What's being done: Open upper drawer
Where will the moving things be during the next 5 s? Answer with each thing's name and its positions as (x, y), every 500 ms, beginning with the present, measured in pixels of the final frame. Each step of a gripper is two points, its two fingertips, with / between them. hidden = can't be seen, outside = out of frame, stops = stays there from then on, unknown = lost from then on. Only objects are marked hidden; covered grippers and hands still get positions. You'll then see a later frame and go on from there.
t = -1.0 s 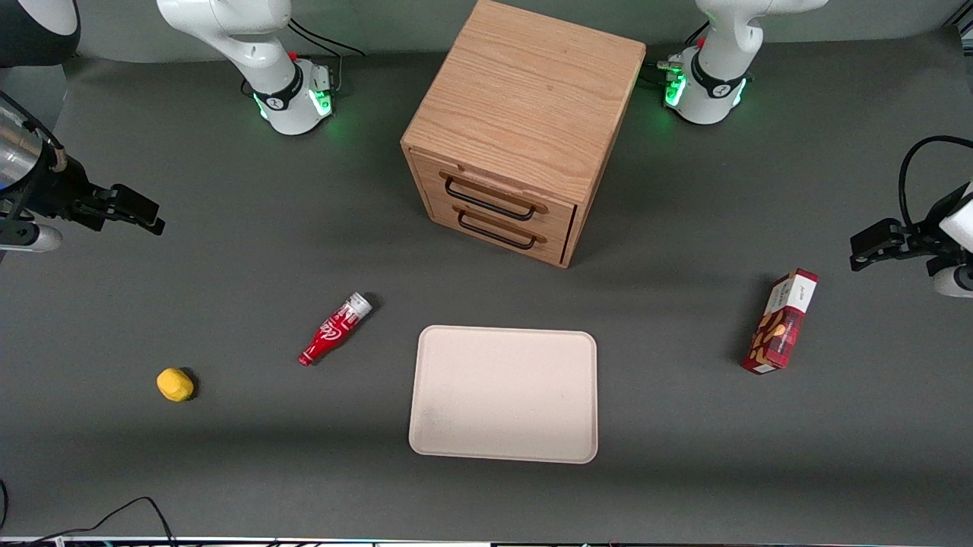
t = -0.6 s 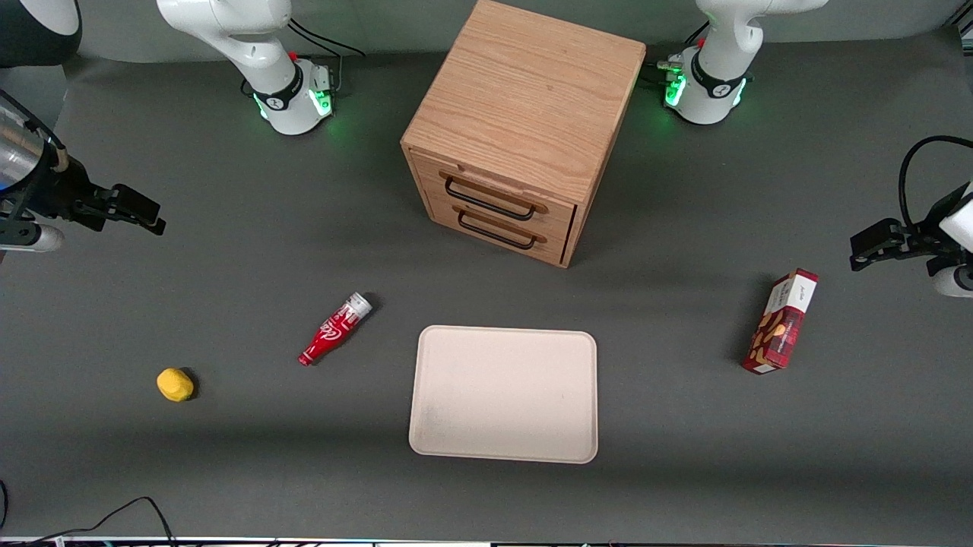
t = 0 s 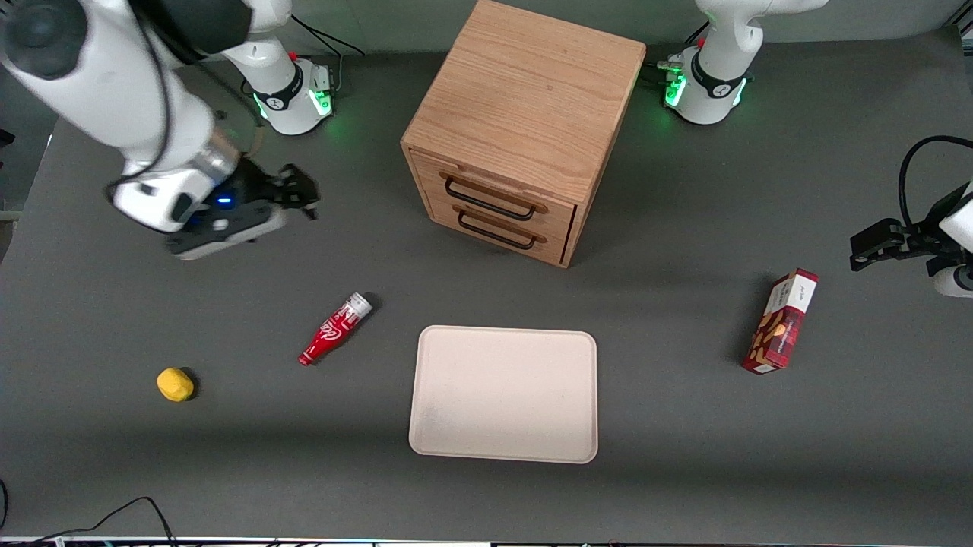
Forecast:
upper wooden drawer with black handle: (517, 135) (517, 135) (517, 135) (514, 143) (510, 151) (502, 169) (483, 210) (472, 235) (468, 246) stops
gripper: (253, 236)/(310, 215) (395, 228)/(438, 192) (463, 230)/(495, 190) (467, 243)/(494, 203) (469, 249)/(494, 209) (442, 291)/(467, 250) (418, 334)/(446, 292) (397, 361)/(428, 320) (394, 366)/(426, 325) (384, 375)/(417, 332) (282, 381)/(325, 336)

